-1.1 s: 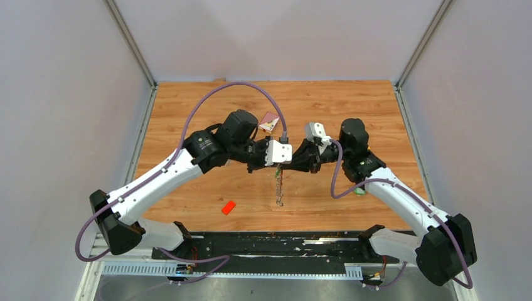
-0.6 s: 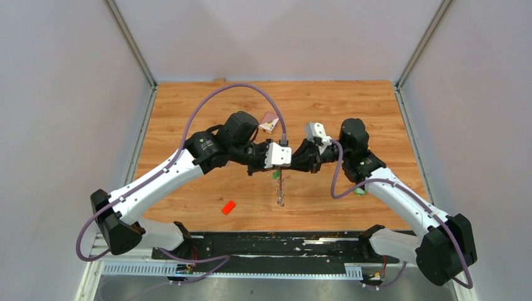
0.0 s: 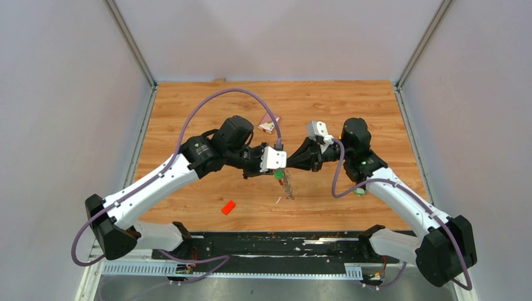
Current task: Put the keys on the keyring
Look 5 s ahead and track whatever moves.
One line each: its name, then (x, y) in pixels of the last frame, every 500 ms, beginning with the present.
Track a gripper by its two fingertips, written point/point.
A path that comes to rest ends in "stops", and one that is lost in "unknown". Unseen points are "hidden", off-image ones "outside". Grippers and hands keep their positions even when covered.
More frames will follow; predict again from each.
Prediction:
large metal keyring with red handle: (286, 183) (287, 182) (284, 184) (289, 183) (292, 178) (293, 173) (297, 168) (289, 166) (288, 167) (288, 166) (285, 170)
key with green tag: (279, 175) (279, 175) (279, 174) (282, 175) (284, 169) (286, 163) (287, 158) (285, 155) (286, 155) (285, 155) (281, 160)
robot's left gripper: (274, 169)/(273, 173) (276, 169)/(276, 175) (281, 168)/(281, 172) (281, 169)/(281, 169) (282, 165)/(282, 165) (283, 158)/(283, 158) (287, 158)/(287, 158) (287, 155)/(287, 155) (283, 151)/(283, 151) (282, 151)/(282, 151) (280, 157)/(280, 157)
robot's right gripper: (282, 164)/(282, 163) (282, 163)/(282, 163) (282, 163)/(282, 163) (282, 164)/(282, 163) (283, 159)/(283, 158) (284, 149)/(284, 149) (286, 147)/(286, 147) (288, 144)/(288, 144) (288, 144)/(288, 143) (288, 144)/(288, 143) (289, 150)/(292, 142)

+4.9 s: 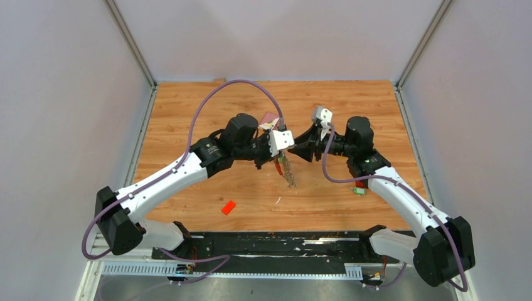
large metal keyring with red handle: (285, 170) (286, 174) (296, 176) stops
key with green tag: (281, 160) (286, 161) (280, 180) (271, 197) stops
robot's left gripper: (282, 156)/(282, 156) (285, 158)/(285, 158) (294, 163)/(294, 163) (273, 191)/(273, 191) (268, 191)/(271, 196) (253, 157)/(261, 173) (214, 127)/(234, 141) (204, 121)/(227, 132) (209, 123)/(231, 136) (211, 124)/(233, 138) (213, 125)/(234, 139)
robot's right gripper: (289, 148)/(291, 142) (311, 140)/(317, 132) (335, 136)/(344, 131) (336, 139)/(344, 135) (335, 140)/(343, 135) (332, 144)/(352, 131) (332, 142)/(354, 130) (335, 138)/(358, 126) stops

